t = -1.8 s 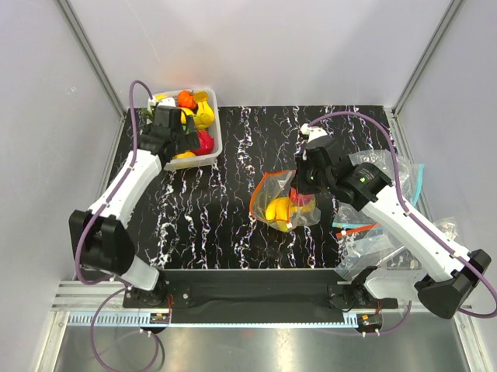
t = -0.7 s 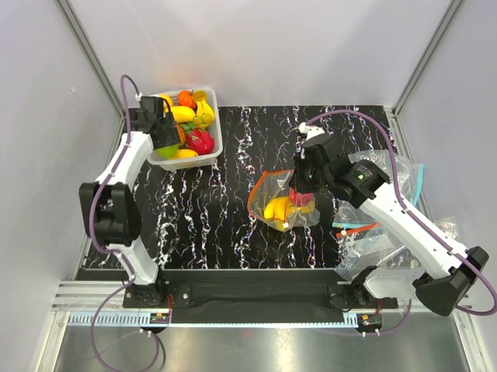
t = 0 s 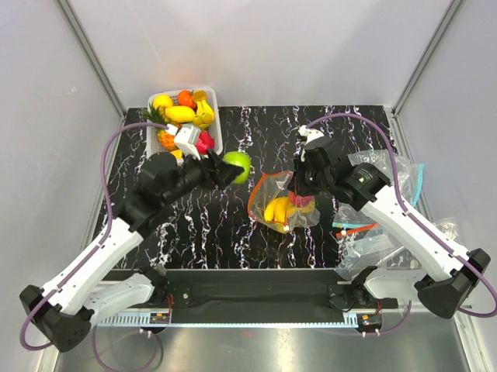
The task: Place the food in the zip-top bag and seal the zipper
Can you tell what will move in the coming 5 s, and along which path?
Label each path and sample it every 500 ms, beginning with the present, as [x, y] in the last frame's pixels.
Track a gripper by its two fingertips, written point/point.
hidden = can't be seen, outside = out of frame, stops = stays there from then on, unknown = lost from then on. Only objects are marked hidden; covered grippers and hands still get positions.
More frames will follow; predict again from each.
green apple: [236, 167] [269, 195] [280, 191] [286, 187] [289, 192] [291, 198] [287, 201] stops
clear zip-top bag with orange zipper: [283, 201] [284, 201] [285, 201] [287, 202] [289, 205] [291, 209] [286, 209] stops
small yellow banana bunch: [284, 211] [284, 211] [284, 210] [283, 209] [287, 214] [291, 220] [287, 222] stops
red apple: [301, 196] [302, 196] [303, 197] [305, 200] [309, 206] [313, 211] [308, 212] stops
robot's left gripper: [226, 164]/[241, 167] [262, 195]/[277, 201] [270, 196]/[287, 201] [272, 185]/[290, 190] [267, 183]/[292, 189] [254, 179]/[279, 188] [200, 161]/[227, 160] [158, 127]/[187, 123] [171, 147]/[195, 154] [174, 149]/[196, 157] [169, 154]/[193, 155]
robot's right gripper: [290, 187]/[290, 187] [290, 187]/[290, 187] [289, 188]/[289, 188] [289, 189]/[289, 189] [295, 188]/[295, 188] [297, 191]/[297, 191] [296, 191]/[296, 191] [296, 191]/[296, 191] [295, 195]/[295, 195] stops

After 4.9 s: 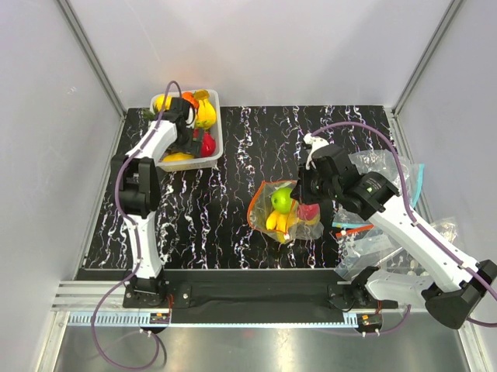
green apple: [283, 200] [283, 200] [283, 200] [284, 198] [289, 195] [289, 195] [289, 195] [289, 194] [290, 194] stops
yellow mango: hidden hidden hidden [182, 117] [186, 117] [193, 117] [187, 118] [195, 129] [218, 168] [247, 194] [274, 196]
red apple: [308, 210] [308, 210] [308, 211] [305, 216] [303, 227] [303, 228] [302, 229] [303, 227] stops
robot's left gripper: [171, 153]/[194, 157] [171, 146]/[195, 142] [172, 114]/[196, 111] [170, 103]/[192, 114] [169, 102]/[187, 118] [181, 116]/[191, 125] [172, 101]/[186, 111] [191, 130]/[208, 134] [217, 172]/[229, 182] [252, 193]/[260, 202] [279, 198]/[290, 205]
robot's right gripper: [293, 195]/[293, 195] [292, 194]/[292, 194] [291, 194]/[291, 194] [288, 199]/[288, 199] [289, 200]/[289, 200] [289, 205]/[289, 205] [290, 205]/[290, 205] [291, 195]/[291, 195] [288, 194]/[288, 194] [287, 192]/[287, 192] [293, 191]/[293, 191]

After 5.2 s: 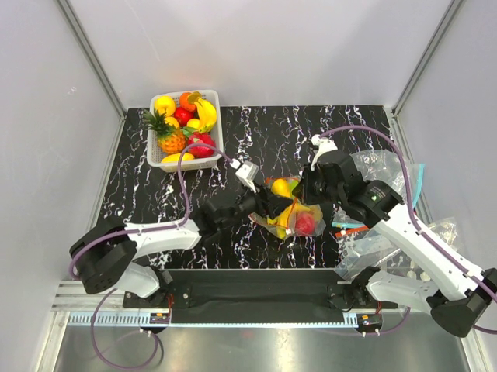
green apple: [294, 191] [296, 191] [297, 193] [297, 193] [297, 193] [297, 193] [292, 191] [277, 194] [271, 195] hidden [266, 202]
yellow mango: [282, 194] [284, 204] [279, 207] [276, 206] [276, 206] [275, 206] [275, 197] [272, 185] [271, 184] [277, 180] [279, 189]
clear zip-top bag with orange zipper: [290, 208] [292, 208] [290, 208] [290, 208] [290, 208] [289, 208] [285, 204] [273, 198] [269, 197] [272, 195] [269, 201]
small yellow banana bunch: [287, 217] [288, 217] [289, 216] [289, 216] [289, 216] [288, 217] [280, 213] [267, 209] [262, 208] [267, 202] [263, 208]
red apple: [305, 224] [308, 223] [308, 225] [308, 226] [308, 226] [306, 226] [296, 226] [275, 228] [264, 229] [269, 223] [264, 230]
robot's left gripper: [280, 193]/[292, 199] [278, 190]/[298, 198] [263, 183]/[286, 192] [230, 191]/[254, 196] [233, 204]/[250, 207] [244, 206]/[254, 207] [257, 199]/[257, 199] [268, 185]/[268, 185] [263, 181]/[263, 181] [274, 177]/[274, 177] [274, 185]/[274, 185]
robot's right gripper: [295, 191]/[295, 191] [297, 190]/[297, 190] [298, 189]/[298, 189] [298, 188]/[298, 188] [298, 188]/[298, 188] [299, 188]/[299, 188] [298, 189]/[298, 189] [283, 189]/[283, 189] [282, 190]/[282, 190] [274, 184]/[274, 184] [274, 192]/[274, 192]

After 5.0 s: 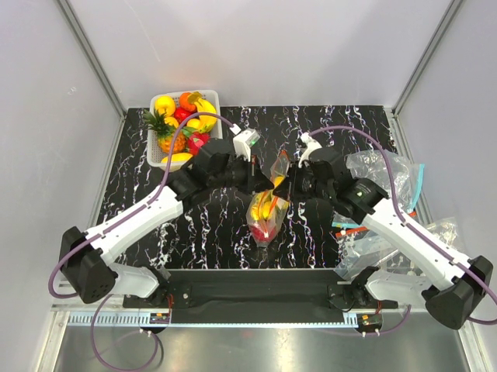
green apple: [266, 202] [266, 203] [267, 202] [268, 199] [266, 200] [263, 200] [262, 199] [264, 196] [279, 198] [298, 202] [308, 204]
yellow mango: [280, 190] [280, 194] [281, 202] [282, 201] [281, 200] [279, 200] [278, 200] [280, 200] [284, 204] [290, 208] [294, 211]
clear zip-top bag with orange zipper: [269, 202] [271, 203] [271, 204] [272, 204] [273, 203] [273, 203] [272, 202] [271, 203] [274, 203] [277, 202] [281, 202]
small yellow banana bunch: [262, 208] [265, 210] [265, 210] [266, 211] [266, 212] [266, 213] [265, 213] [265, 213] [267, 208] [269, 200] [273, 196]
red apple: [263, 231] [267, 233] [269, 233] [274, 233] [277, 232] [281, 230] [282, 230] [280, 232] [275, 224] [269, 213] [266, 208]
robot's left gripper: [274, 186]/[274, 186] [273, 190]/[273, 190] [272, 190]/[272, 190] [272, 191]/[272, 191] [274, 191]/[275, 191] [269, 187]/[279, 192] [265, 185]/[274, 188] [256, 187]/[263, 189] [263, 178]/[263, 178] [284, 168]/[284, 168] [288, 178]/[288, 178]
robot's right gripper: [275, 192]/[275, 192] [277, 188]/[282, 188] [270, 186]/[286, 187] [270, 179]/[287, 181] [273, 177]/[280, 178] [279, 179]/[279, 179] [281, 178]/[281, 178] [283, 180]/[283, 180] [283, 184]/[283, 184] [271, 187]/[275, 187] [266, 192]/[279, 193]

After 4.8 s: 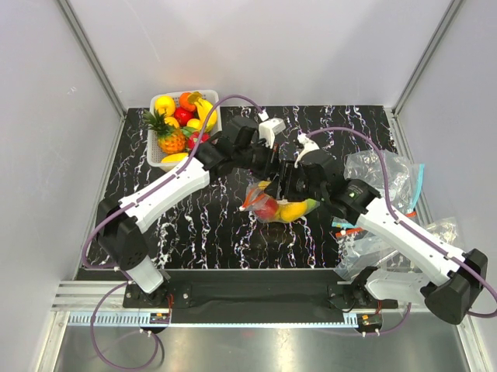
green apple: [308, 204] [308, 205] [308, 206] [308, 206] [308, 206] [308, 206] [308, 206] [308, 206] [308, 206] [308, 210] [308, 219]
yellow mango: [293, 211] [295, 211] [297, 212] [297, 212] [297, 212] [297, 212] [297, 212] [297, 212] [297, 212] [297, 215] [297, 225]
clear zip-top bag with orange zipper: [280, 202] [283, 202] [286, 202] [286, 202] [286, 202] [286, 202] [286, 202] [286, 202] [286, 202] [287, 205] [290, 214]
small yellow banana bunch: [271, 196] [276, 196] [281, 197] [283, 195] [283, 195] [283, 195] [283, 195] [283, 195] hidden [283, 203] [285, 212]
robot's left gripper: [286, 178]/[286, 178] [288, 178]/[290, 178] [285, 179]/[292, 183] [265, 170]/[284, 180] [237, 196]/[254, 209] [235, 200]/[250, 215] [225, 211]/[241, 224] [225, 213]/[240, 226] [226, 214]/[241, 227] [231, 213]/[246, 226] [244, 200]/[257, 216]
robot's right gripper: [266, 190]/[278, 190] [271, 189]/[286, 190] [285, 183]/[305, 185] [289, 183]/[310, 185] [286, 186]/[306, 183] [267, 194]/[280, 185] [260, 203]/[269, 185] [264, 212]/[265, 189] [265, 204]/[264, 190] [264, 195]/[264, 195] [267, 194]/[267, 194]

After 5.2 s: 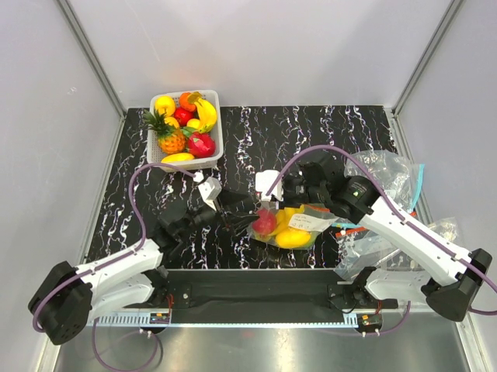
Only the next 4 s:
green apple: [306, 237] [305, 239] [305, 240] [304, 241] [301, 242] [301, 242] [300, 242] [292, 242] [275, 243]
yellow mango: [294, 238] [293, 241] [292, 243] [291, 244] [289, 246] [289, 246] [287, 246] [280, 246] [257, 240]
clear zip-top bag with orange zipper: [291, 226] [289, 227] [288, 229] [288, 229] [287, 230] [286, 230] [285, 230] [278, 230] [260, 223]
small yellow banana bunch: [285, 219] [284, 222] [283, 224] [283, 224] [282, 226] [282, 226] [281, 226] [274, 224] [258, 214]
red apple: [264, 222] [263, 227] [261, 230] [261, 230] [260, 232] [260, 232] [259, 232] [250, 232] [235, 222]
robot's left gripper: [248, 196]/[259, 214] [254, 198]/[260, 214] [259, 198]/[262, 209] [264, 205]/[264, 205] [264, 206]/[264, 206] [263, 206]/[263, 206] [262, 207]/[262, 207] [253, 206]/[253, 206] [227, 187]/[227, 187]
robot's right gripper: [268, 195]/[268, 195] [268, 202]/[268, 202] [267, 204]/[267, 204] [267, 207]/[267, 201] [263, 210]/[263, 200] [259, 208]/[259, 199] [258, 203]/[258, 203] [259, 203]/[259, 202] [268, 205]/[268, 205]

